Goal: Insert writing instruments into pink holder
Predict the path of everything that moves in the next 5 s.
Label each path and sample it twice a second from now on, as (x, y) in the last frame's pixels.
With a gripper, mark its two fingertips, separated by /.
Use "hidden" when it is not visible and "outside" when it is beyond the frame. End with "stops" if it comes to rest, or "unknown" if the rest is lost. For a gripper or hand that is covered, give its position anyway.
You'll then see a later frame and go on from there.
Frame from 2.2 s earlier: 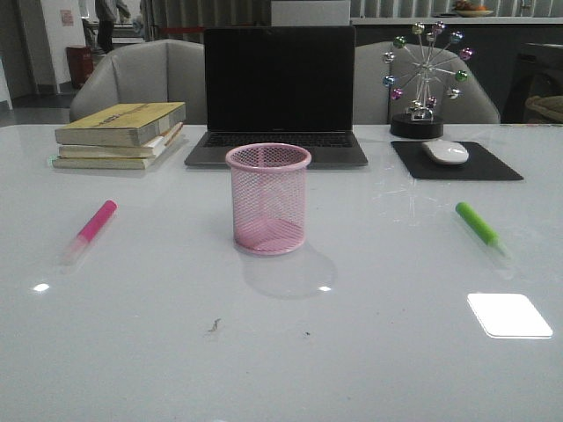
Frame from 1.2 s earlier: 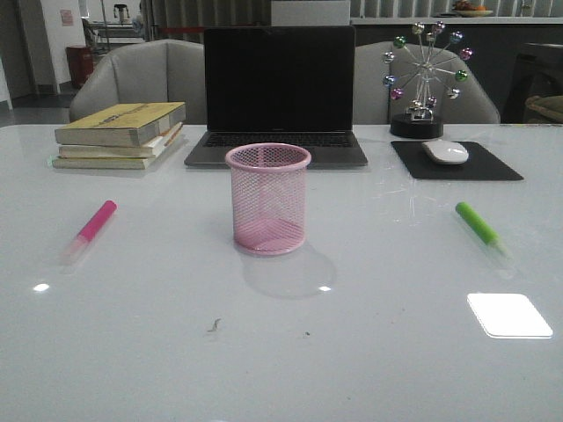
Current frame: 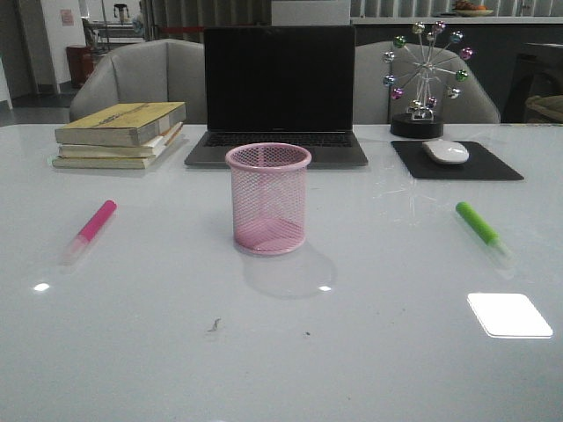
green highlighter pen: (484, 231) (484, 231) (484, 231) (484, 231) (484, 231) (484, 231) (484, 231) (485, 231) (486, 230) (478, 221) (416, 140)
robot's right gripper: outside outside outside outside outside (485, 111)/(531, 114) (449, 176)/(489, 180) (453, 214)/(492, 217) (457, 225)/(492, 227) (461, 225)/(483, 226) (396, 120)/(416, 122)

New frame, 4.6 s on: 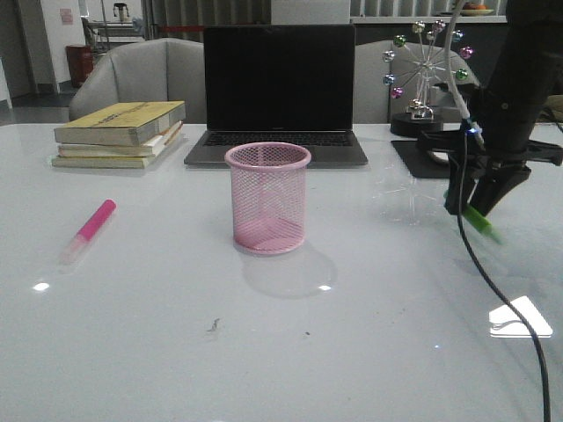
green highlighter pen: (476, 219) (398, 118) (260, 65) (245, 112) (247, 120) (274, 159) (271, 184) stops
robot's left gripper: outside outside outside outside outside outside outside outside outside outside outside/(42, 62)
robot's right gripper: (453, 212)/(476, 214) (371, 97)/(392, 99) (244, 39)/(266, 41) (225, 76)/(248, 77) (227, 80)/(250, 80) (223, 83)/(254, 84) (277, 50)/(308, 47) outside outside outside outside

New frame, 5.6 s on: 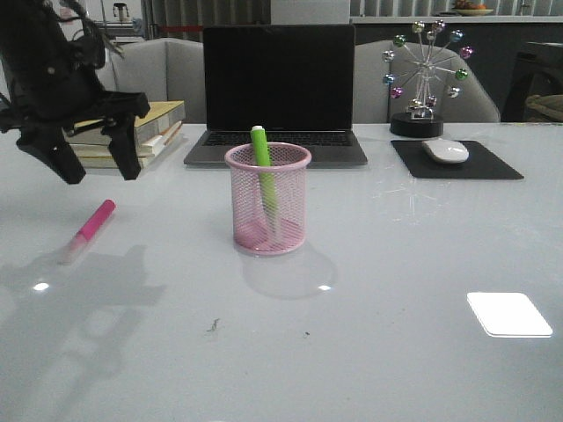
pink highlighter pen: (89, 232) (89, 232) (86, 232) (131, 181) (186, 118) (242, 55) (265, 74) (282, 110) (279, 135) (276, 160) (273, 185)
robot's left gripper: (87, 179)/(129, 174) (80, 218)/(122, 216) (86, 228)/(116, 227) (96, 226)/(113, 225) (159, 101)/(174, 99) (240, 13)/(256, 7) (281, 38)/(299, 30) (280, 87)/(297, 81) (277, 91)/(295, 86) (270, 93)/(302, 83) outside

